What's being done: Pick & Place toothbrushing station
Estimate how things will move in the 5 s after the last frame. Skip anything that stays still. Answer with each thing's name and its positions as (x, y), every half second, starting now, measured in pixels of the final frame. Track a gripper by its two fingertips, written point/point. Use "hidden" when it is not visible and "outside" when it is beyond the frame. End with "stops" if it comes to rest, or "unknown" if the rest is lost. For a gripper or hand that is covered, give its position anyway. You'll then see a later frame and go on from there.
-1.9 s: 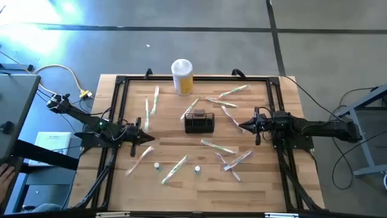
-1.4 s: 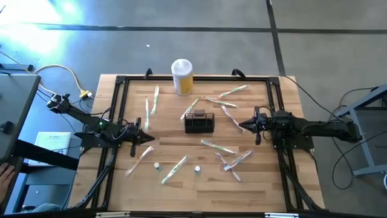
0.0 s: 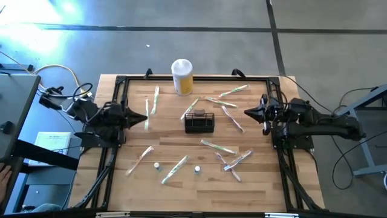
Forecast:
robot's left gripper: (149, 119)/(149, 119) (153, 124)/(153, 124) (153, 125)/(153, 125) (158, 140)/(158, 140) (156, 151)/(156, 151) (149, 158)/(149, 158) (148, 157)/(149, 159) (144, 155)/(148, 159) (143, 155)/(151, 164) (146, 157)/(156, 166) (150, 156)/(158, 167)
robot's right gripper: (244, 112)/(244, 112) (243, 108)/(243, 108) (243, 105)/(243, 105) (241, 109)/(241, 109) (241, 113)/(241, 113) (242, 122)/(242, 122) (238, 124)/(238, 124) (233, 132)/(233, 132) (233, 134)/(233, 134) (231, 135)/(231, 135) (224, 140)/(224, 140)

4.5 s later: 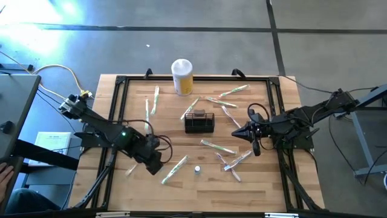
robot's left gripper: (146, 157)/(156, 166) (150, 156)/(158, 167) (151, 159)/(161, 168) (153, 161)/(165, 167) (149, 161)/(162, 166) (151, 164)/(164, 168) (152, 165)/(164, 169) (151, 165)/(164, 167) (152, 165)/(164, 166) stops
robot's right gripper: (231, 135)/(231, 135) (224, 140)/(224, 140) (227, 152)/(227, 152) (229, 157)/(229, 157) stops

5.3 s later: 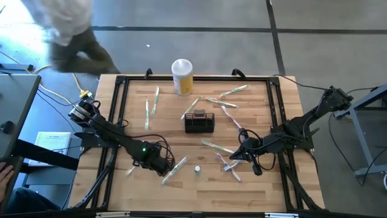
robot's left gripper: (155, 165)/(162, 166) (155, 167)/(162, 168) (156, 167)/(162, 168) (157, 169)/(161, 169) (163, 164)/(167, 165) (177, 135)/(180, 136) (189, 117)/(192, 118) (194, 118)/(197, 119) (196, 120)/(199, 121) (197, 121)/(199, 123) (195, 123)/(198, 125)
robot's right gripper: (230, 159)/(230, 159) (230, 159)/(230, 159) (230, 159)/(230, 159) (231, 160)/(231, 160) (238, 159)/(238, 159) (250, 159)/(250, 159) (250, 148)/(250, 148) (249, 140)/(249, 139) (249, 138)/(249, 138) stops

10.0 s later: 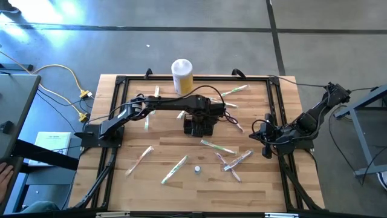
robot's left gripper: (200, 120)/(199, 127) (200, 118)/(199, 126) (202, 116)/(201, 123) (203, 112)/(203, 119) (193, 123)/(193, 131) (190, 141)/(190, 149) (171, 137)/(171, 147) (159, 135)/(160, 143) (156, 143)/(155, 151) (159, 143)/(158, 151) (160, 143)/(159, 150)
robot's right gripper: (250, 136)/(250, 136) (250, 136)/(250, 136) (250, 136)/(250, 136) (250, 136)/(250, 136) (251, 134)/(251, 134) (251, 130)/(254, 125) (248, 130)/(252, 124) (237, 124)/(241, 120) (232, 123)/(237, 120) stops

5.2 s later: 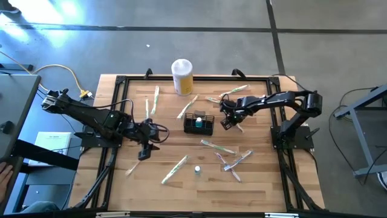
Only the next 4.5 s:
wrapped pink toothbrush: (233, 119) (236, 122) (235, 121) (224, 118) (219, 116) (212, 119) (208, 118) (205, 119) stops
robot's left gripper: (160, 141)/(160, 149) (161, 139)/(161, 147) (164, 136)/(164, 144) (174, 120)/(174, 128) (184, 106)/(183, 115) (197, 109)/(195, 116) (204, 108)/(202, 116) (205, 109)/(204, 116) (206, 112)/(206, 115) (205, 115)/(205, 115)
robot's right gripper: (235, 123)/(236, 122) (240, 124)/(240, 124) (235, 123)/(235, 123) (220, 122)/(220, 122) (218, 119)/(218, 119) (211, 122)/(211, 122) (206, 123)/(206, 122) (204, 123)/(204, 123) (205, 124)/(205, 124) (205, 128)/(205, 124)

